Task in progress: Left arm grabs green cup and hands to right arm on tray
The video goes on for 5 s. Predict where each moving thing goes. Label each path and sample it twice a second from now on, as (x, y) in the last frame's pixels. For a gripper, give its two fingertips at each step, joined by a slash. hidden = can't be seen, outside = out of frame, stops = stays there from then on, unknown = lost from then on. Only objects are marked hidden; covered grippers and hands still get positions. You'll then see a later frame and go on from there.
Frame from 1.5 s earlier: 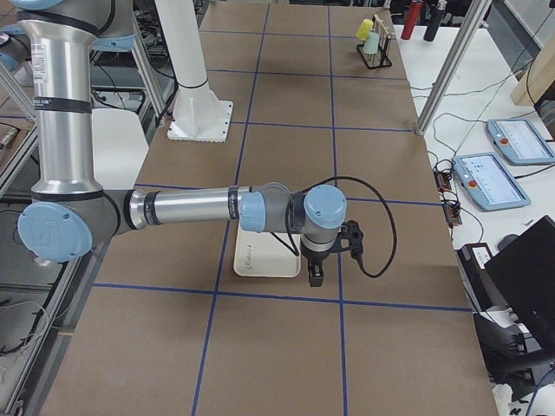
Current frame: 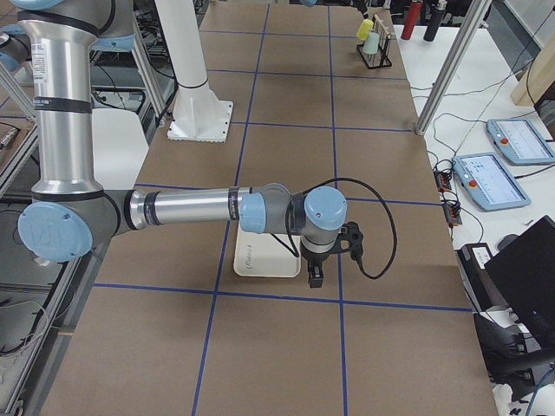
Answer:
robot's left gripper: (362, 12)/(368, 20) (364, 21)/(371, 28) (364, 29)/(373, 36) (366, 34)/(374, 42) (366, 35)/(375, 44) (367, 37)/(376, 46) (367, 37)/(376, 46) (368, 36)/(377, 45) stops

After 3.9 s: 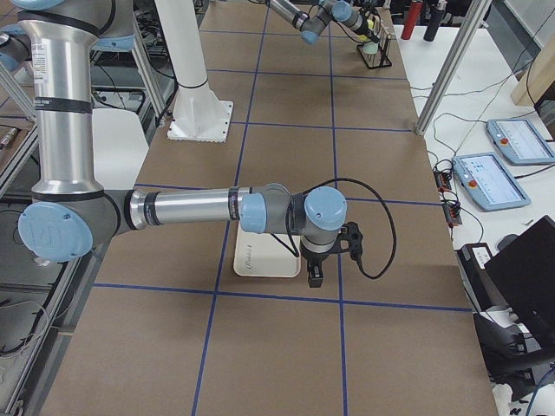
pale green cup: (371, 42) (371, 42) (371, 42) (373, 41) (375, 38) (378, 36) (380, 17) (379, 5) (370, 8) (362, 12) (354, 15)
robot's left gripper: (370, 35)/(379, 44) (371, 36)/(380, 45) (371, 36)/(380, 45) (374, 37)/(381, 43) (379, 31)/(386, 37) (380, 25)/(387, 31) (380, 8)/(386, 14) outside (379, 6)/(387, 7) (367, 18)/(377, 14) (356, 14)/(366, 7)
robot's right gripper: (309, 249)/(312, 280) (308, 250)/(312, 280) (308, 250)/(312, 280) (308, 250)/(312, 280) (308, 250)/(312, 281) (308, 250)/(312, 281) (310, 247)/(314, 277) (317, 240)/(322, 270) (335, 225)/(341, 255) (340, 210)/(347, 239) (335, 195)/(343, 224)

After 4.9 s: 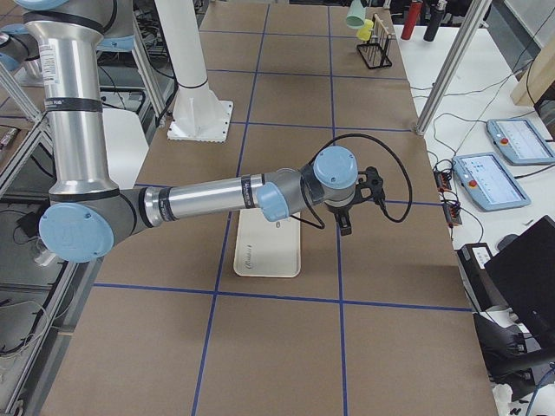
pale green cup: (356, 15) (349, 17) (342, 19) (336, 22) (333, 27) (332, 30) (326, 35) (319, 41) (316, 45) (314, 49) (313, 53)
robot's left gripper: (358, 16)/(368, 10) (357, 10)/(364, 1) (352, 15)/(358, 3) (340, 26)/(345, 12) (337, 33)/(341, 20) (336, 35)/(341, 22) (332, 39)/(337, 26) (323, 45)/(328, 32) (319, 49)/(325, 35) (316, 54)/(322, 40) (315, 59)/(321, 46)
robot's right gripper: (336, 198)/(344, 227) (335, 188)/(344, 216) (335, 176)/(344, 204) (340, 163)/(349, 192) (355, 140)/(362, 168) (353, 119)/(356, 145) (337, 98)/(338, 123) (325, 74)/(324, 100) (314, 57)/(312, 82) (304, 52)/(302, 75) (303, 48)/(300, 71)

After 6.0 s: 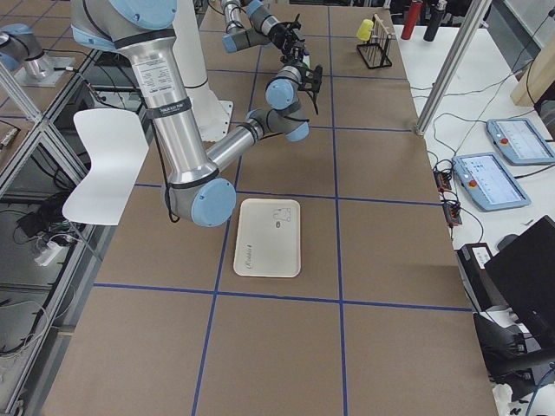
pale green cup: (302, 62) (299, 63) (296, 64) (295, 65) (295, 65) (295, 65) (295, 65) (295, 65) (295, 65) (297, 68) (318, 90)
robot's left gripper: (303, 70)/(308, 57) (297, 73)/(302, 60) stops
robot's right gripper: (303, 49)/(301, 71) (303, 51)/(301, 72) (302, 51)/(299, 71) (302, 52)/(299, 71) (302, 55)/(300, 70) (302, 56)/(300, 69) (302, 59)/(300, 67) (301, 60)/(301, 66) (301, 62)/(301, 64) (301, 63)/(301, 65) (316, 76)/(316, 77)

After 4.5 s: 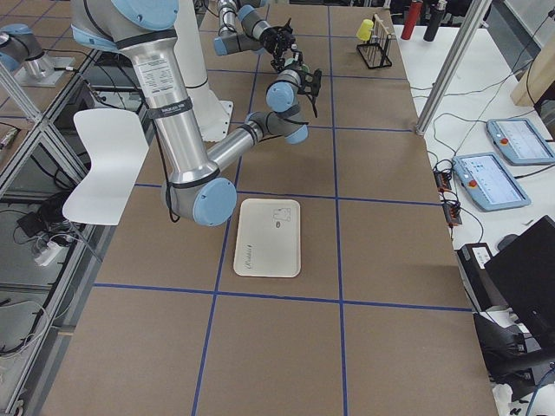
pale green cup: (295, 66) (316, 88) (337, 111) (350, 136) (352, 163) (329, 184) (307, 204) (292, 214) (284, 218) (278, 222) (273, 227)
robot's left gripper: (292, 75)/(300, 56) (293, 73)/(300, 54) (296, 73)/(299, 57) (305, 70)/(303, 62) (318, 59)/(315, 57) (327, 53)/(325, 54) (330, 51)/(328, 53) (330, 51)/(328, 53) (333, 50)/(331, 52) (339, 44)/(338, 49) (343, 40)/(341, 46)
robot's right gripper: (301, 63)/(301, 64) (313, 74)/(313, 76) (338, 97)/(338, 99) (352, 127)/(352, 128) (352, 156)/(353, 157) (325, 177)/(326, 178) (302, 199)/(303, 200) (291, 206)/(291, 207) (282, 208)/(282, 209) (276, 213)/(276, 214) (272, 219)/(272, 220)

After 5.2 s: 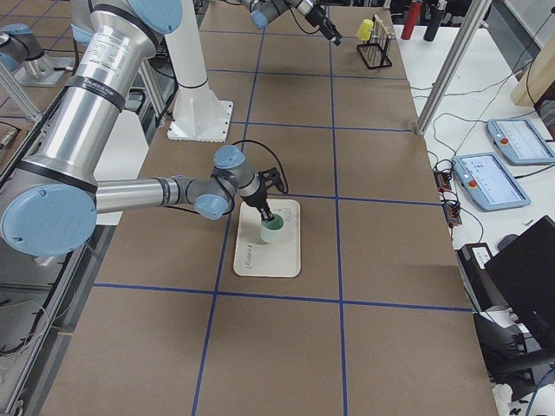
robot's left gripper: (343, 40)/(341, 45) (345, 38)/(343, 44) (351, 29)/(350, 36) (356, 17)/(353, 27) outside/(358, 6) outside outside outside outside outside outside
robot's right gripper: (271, 219)/(272, 221) (269, 213)/(274, 224) (269, 198)/(276, 219) (276, 204)/(283, 227) (295, 219)/(307, 243) (299, 232)/(309, 258) (305, 235)/(315, 262) (300, 242)/(306, 271) (298, 251)/(302, 281) stops

